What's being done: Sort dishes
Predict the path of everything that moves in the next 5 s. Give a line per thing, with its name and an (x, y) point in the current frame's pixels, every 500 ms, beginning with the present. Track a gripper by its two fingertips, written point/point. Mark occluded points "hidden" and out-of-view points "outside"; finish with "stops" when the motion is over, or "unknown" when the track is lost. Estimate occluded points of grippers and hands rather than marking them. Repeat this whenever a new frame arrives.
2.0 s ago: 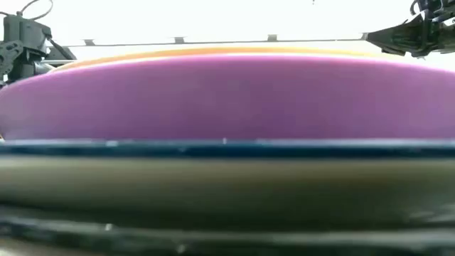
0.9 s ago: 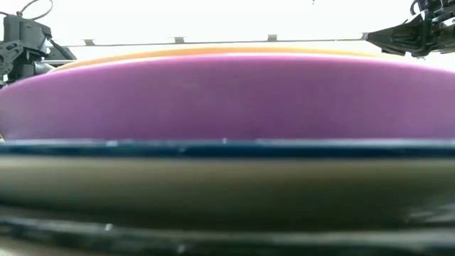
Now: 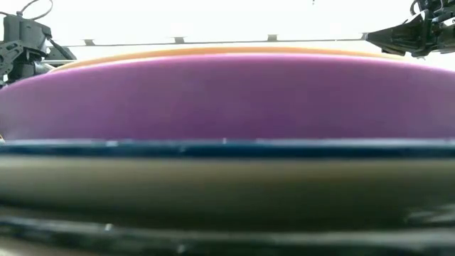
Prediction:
robot's left gripper: (81, 88)/(91, 89) (81, 88)/(91, 89) (81, 88)/(91, 89) (81, 88)/(91, 89) (80, 86)/(90, 87) (79, 80)/(90, 81) (70, 84)/(81, 80) (71, 65)/(81, 60) (104, 1)/outside outside outside
robot's right gripper: (364, 39)/(364, 39) (364, 39)/(364, 39) (364, 39)/(364, 39) (364, 39)/(364, 39) (364, 39)/(364, 39) (364, 39)/(364, 39) (361, 28)/(361, 28) (361, 27)/(361, 27) (360, 26)/(360, 26) (360, 22)/(360, 22) outside

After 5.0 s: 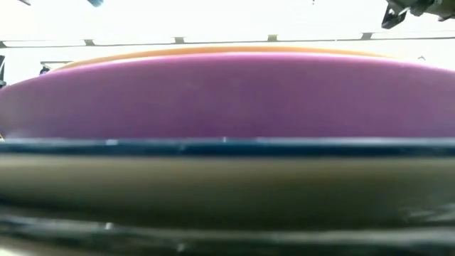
robot's left gripper: outside outside outside (163, 5)/outside (189, 20)/(173, 2) (218, 60)/(203, 48) (217, 60)/(202, 48) (198, 39)/(177, 20) (224, 21)/outside (254, 77)/(244, 72) (272, 71)/(267, 67)
robot's right gripper: outside outside (339, 8)/(339, 8) (360, 0)/(360, 0) (377, 11)/(377, 11) (371, 18)/(371, 18) (370, 12)/(370, 12) (369, 9)/(369, 9) (370, 9)/(370, 9) outside outside

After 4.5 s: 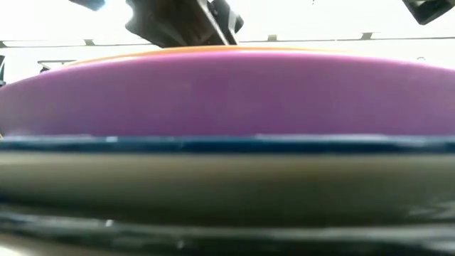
orange plate: (236, 85) (236, 85) (236, 85) (236, 85) (236, 85) (236, 84) (236, 83) (236, 82) (236, 75) (236, 68) (236, 68)
robot's left gripper: (254, 77)/(244, 72) (272, 71)/(267, 67) (264, 84)/(258, 83) (259, 92)/(253, 92) (256, 98)/(250, 100) (256, 110)/(250, 113) (256, 108)/(255, 108) (258, 78)/(258, 78) (263, 22)/(263, 22) (243, 10)/(243, 10) (246, 10)/(246, 10)

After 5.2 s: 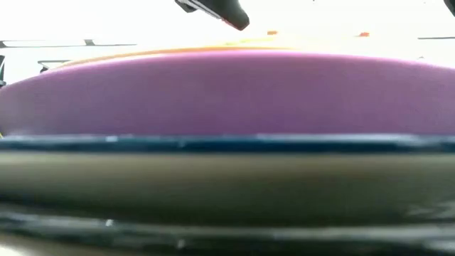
orange plate: (236, 68) (234, 68) (232, 68) (230, 68) (230, 68) (230, 68) (230, 67) (229, 66) (227, 75) (226, 68) (225, 66)
robot's left gripper: (245, 13)/(245, 13) (223, 46)/(223, 46) (209, 59)/(208, 55) (202, 78)/(199, 71) (208, 90)/(206, 86) (206, 97)/(203, 95) (210, 105)/(207, 104) (208, 98)/(208, 98) (210, 37)/(210, 37) outside outside

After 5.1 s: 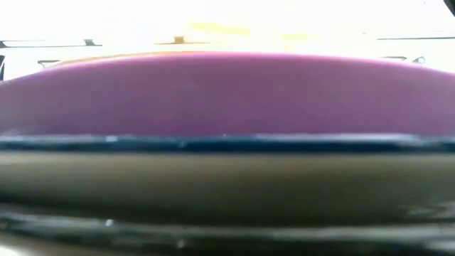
orange plate: (225, 65) (221, 77) (219, 81) stops
robot's left gripper: outside outside outside outside outside (155, 11)/(155, 11) (149, 40)/(149, 40) (142, 56)/(142, 56) (131, 71)/(131, 71) (124, 82)/(124, 82) (122, 85)/(122, 85)

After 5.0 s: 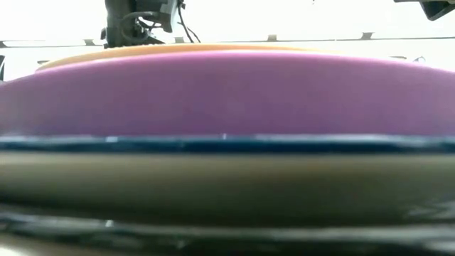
robot's left gripper: (122, 85)/(122, 85) (120, 83)/(122, 87) (128, 72)/(130, 75) (168, 10)/(168, 6) outside (186, 14)/(178, 7) (214, 48)/(211, 44) (196, 71)/(193, 66) (195, 89)/(192, 86) (197, 91)/(193, 87) (198, 95)/(195, 92)

